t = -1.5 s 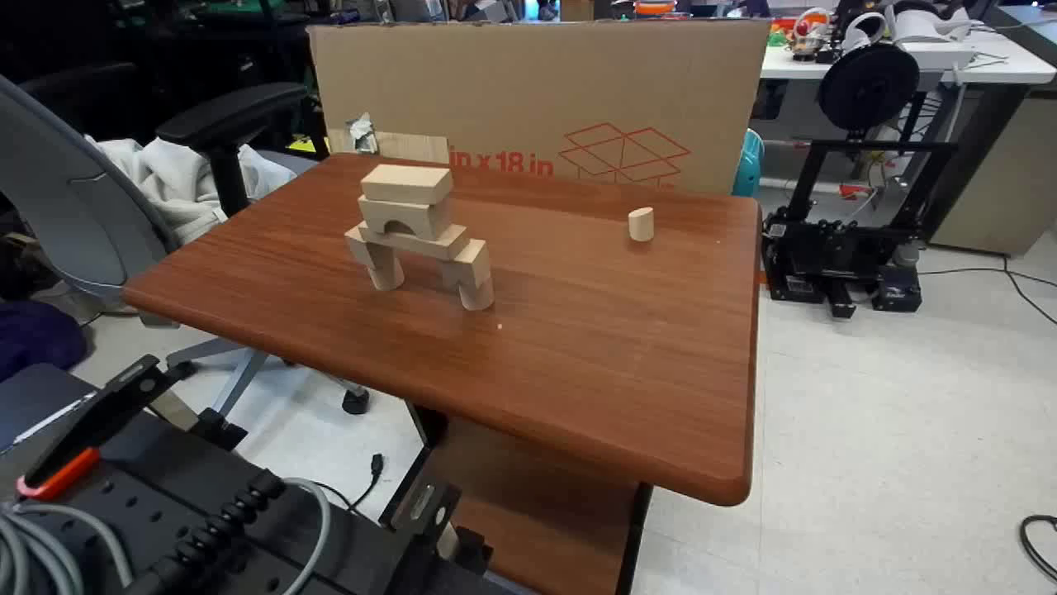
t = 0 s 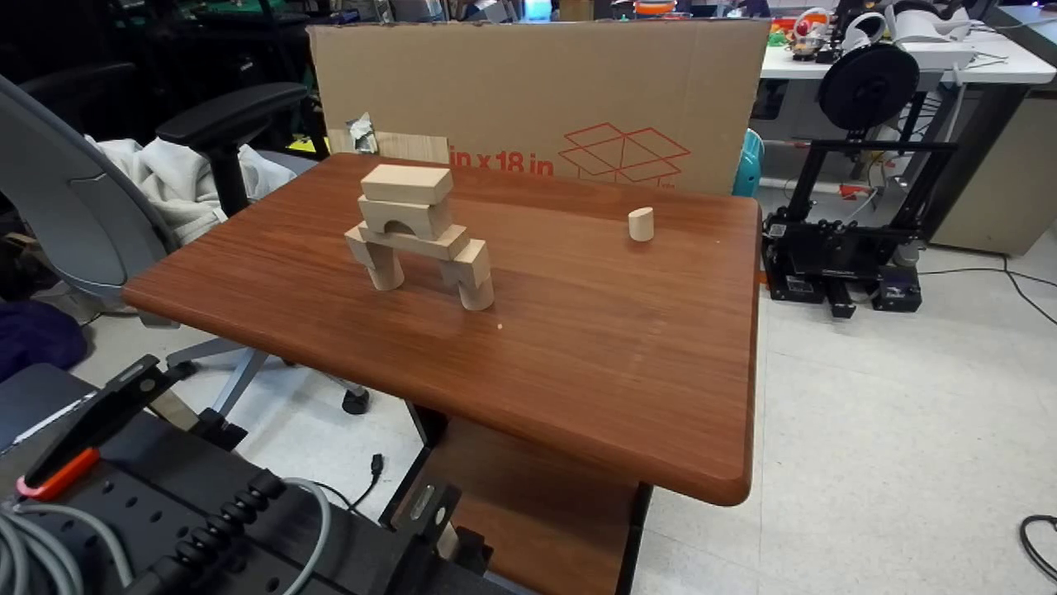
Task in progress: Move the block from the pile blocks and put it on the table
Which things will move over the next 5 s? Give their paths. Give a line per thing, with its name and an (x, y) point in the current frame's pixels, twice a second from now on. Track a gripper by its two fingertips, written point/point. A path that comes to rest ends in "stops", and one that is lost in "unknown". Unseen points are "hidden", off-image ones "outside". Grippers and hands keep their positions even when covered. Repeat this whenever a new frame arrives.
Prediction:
gripper: outside outside outside outside outside outside (421, 41)/(277, 55) (466, 120)/(340, 124) (466, 167)/(353, 166) (459, 185)/(354, 184) (452, 191)/(378, 190)

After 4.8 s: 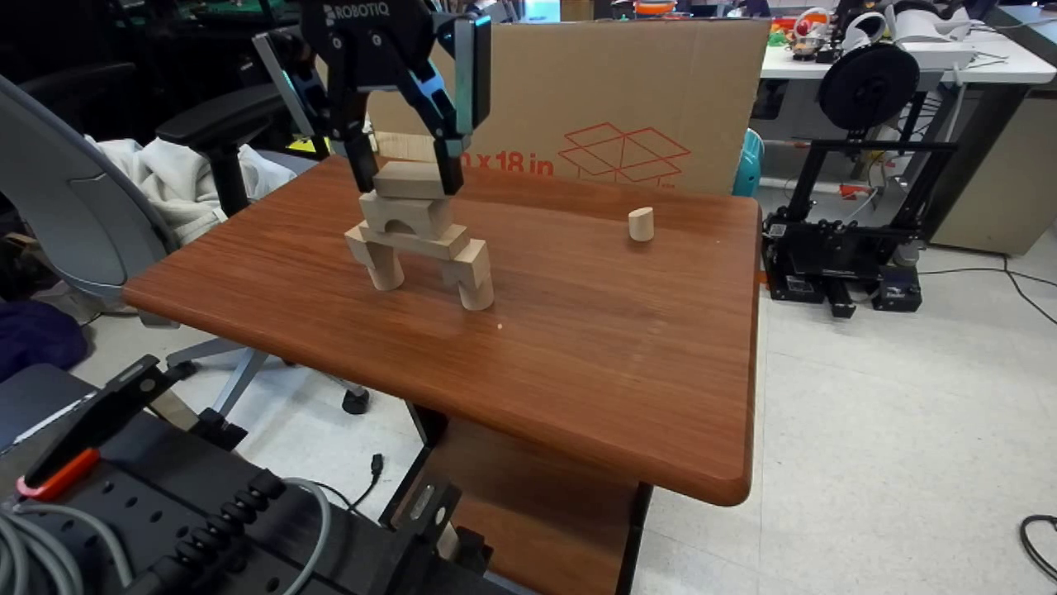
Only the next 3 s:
rectangular wooden block: (411, 180) (421, 162) (486, 124) (552, 104) (560, 172) (563, 200) (566, 228)
gripper: (451, 191)/(377, 190) (458, 182)/(384, 181) (538, 97)/(460, 100) (593, 115)/(521, 113) (593, 187)/(531, 181) (593, 228)/(535, 221) (599, 237)/(534, 228)

